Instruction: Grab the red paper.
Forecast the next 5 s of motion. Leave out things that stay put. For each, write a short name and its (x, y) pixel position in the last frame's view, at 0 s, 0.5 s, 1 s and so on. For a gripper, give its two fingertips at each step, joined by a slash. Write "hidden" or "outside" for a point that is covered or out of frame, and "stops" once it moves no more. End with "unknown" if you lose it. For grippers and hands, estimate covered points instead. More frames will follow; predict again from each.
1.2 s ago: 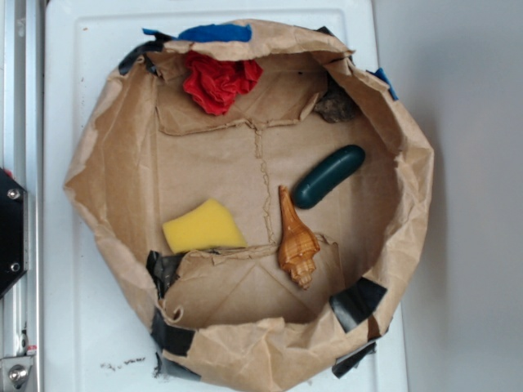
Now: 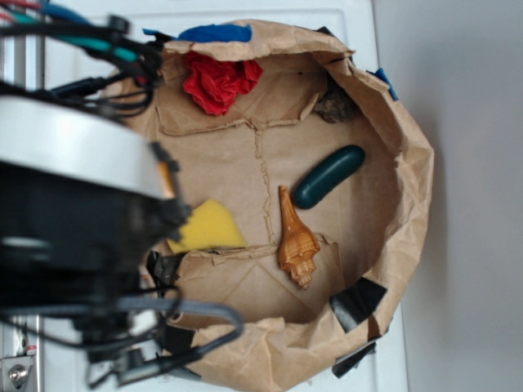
robot's right gripper: (118, 200)/(139, 316) (155, 210)/(205, 308) (196, 194)/(275, 268) (197, 194)/(277, 265) (223, 157)/(322, 188) (220, 114)/(313, 130) (221, 114)/(314, 129) (215, 123)/(301, 136) (218, 138)/(296, 150) (219, 118)/(293, 126) (211, 91)/(287, 98)

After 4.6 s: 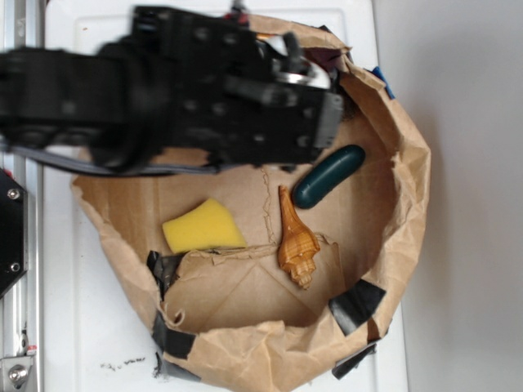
robot's right gripper: (216, 110)/(290, 118) (212, 89)/(289, 96) (210, 87)/(286, 91) (195, 77)/(272, 82) (192, 75)/(267, 80) (199, 95)/(267, 102) (210, 98)/(261, 103) (212, 99)/(251, 103) (225, 124)/(255, 139) (200, 147)/(220, 175) (202, 149)/(215, 180)

